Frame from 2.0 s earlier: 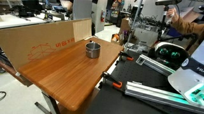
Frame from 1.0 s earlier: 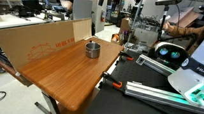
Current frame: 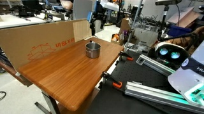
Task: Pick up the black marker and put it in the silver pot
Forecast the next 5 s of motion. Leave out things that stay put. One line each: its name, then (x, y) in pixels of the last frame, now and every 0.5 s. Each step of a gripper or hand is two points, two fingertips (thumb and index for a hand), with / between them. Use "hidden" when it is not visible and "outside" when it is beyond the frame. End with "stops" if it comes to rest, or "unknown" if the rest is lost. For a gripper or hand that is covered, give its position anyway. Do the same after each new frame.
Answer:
black and white marker: (94, 43) (94, 43) (94, 43) (94, 43) (94, 43) (92, 38) (93, 30) (93, 30) (95, 35) (96, 40) (94, 42)
white VR controller: hidden hidden hidden hidden hidden (168, 32) (175, 28) (181, 29) (183, 31) (184, 33) (182, 34)
human hand: outside outside outside outside outside (169, 32)/(164, 33) (175, 28)/(170, 27) (179, 30)/(174, 28) (182, 32)/(176, 30) (182, 34)/(177, 32) (181, 35)/(175, 33)
gripper: (101, 29)/(91, 28) (99, 37)/(90, 38) (97, 41)/(89, 42) (94, 42)/(89, 43) (92, 42)/(90, 43) (88, 37)/(86, 37) (90, 27)/(88, 27) (87, 23)/(85, 22) (92, 32)/(91, 32) (90, 34)/(89, 34) (87, 34)/(85, 33)

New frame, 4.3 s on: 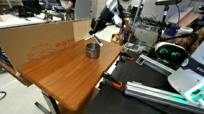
black and white marker: (97, 39) (95, 41) (93, 43) (91, 45) stops
white VR controller: (184, 32) (183, 33) (181, 35) (179, 35) (178, 31) (171, 36) (164, 41) (158, 44) hidden hidden (175, 40)
human hand: (183, 34)/(177, 32) (181, 35)/(176, 33) (179, 36)/(174, 34) (178, 36)/(172, 34) (177, 32)/(171, 29) outside outside outside outside outside (178, 39)/(173, 40)
gripper: (92, 34)/(90, 34) (88, 33)/(86, 33) (87, 37)/(85, 37) (87, 41)/(83, 41) (89, 40)/(80, 40) (90, 40)/(81, 40) (94, 33)/(85, 31) stops

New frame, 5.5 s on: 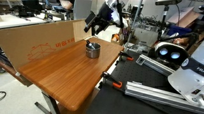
white VR controller: (175, 37) (147, 31) (146, 30) (169, 36) (172, 36) (170, 36) (155, 35) (151, 33) (148, 32) (146, 31) hidden
human hand: (178, 38)/(173, 39) (149, 30)/(144, 32) (148, 29)/(144, 31) (171, 36)/(167, 38) (174, 37)/(170, 39) (173, 37)/(168, 39) (156, 33)/(153, 35) (153, 32)/(149, 34) (150, 30)/(146, 33) (148, 29)/(144, 32) outside

